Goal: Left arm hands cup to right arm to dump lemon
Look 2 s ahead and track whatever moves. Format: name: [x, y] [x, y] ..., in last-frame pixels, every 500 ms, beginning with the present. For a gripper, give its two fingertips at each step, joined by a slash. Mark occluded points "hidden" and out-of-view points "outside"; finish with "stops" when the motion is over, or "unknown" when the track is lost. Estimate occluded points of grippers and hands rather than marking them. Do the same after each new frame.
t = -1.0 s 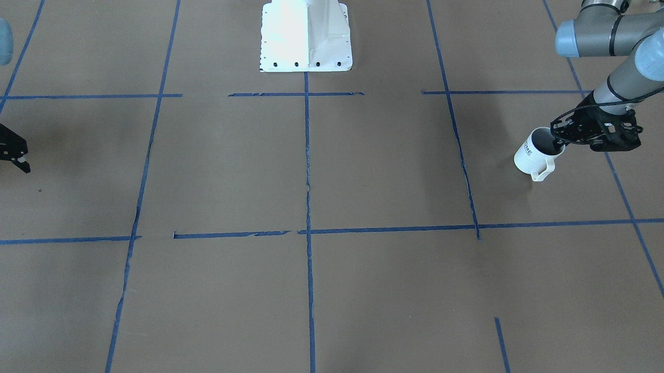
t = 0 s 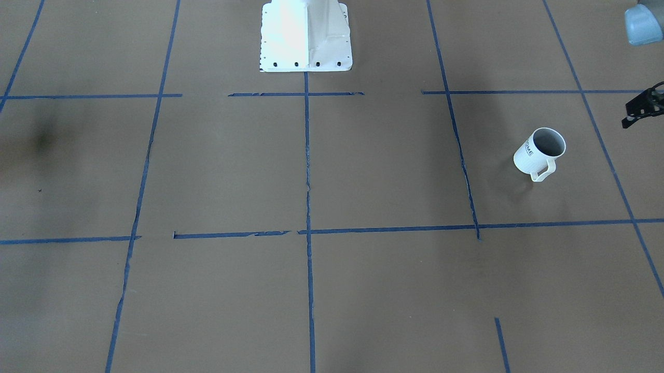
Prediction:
robot's left gripper: [662, 132]/[623, 126] outside outside outside outside

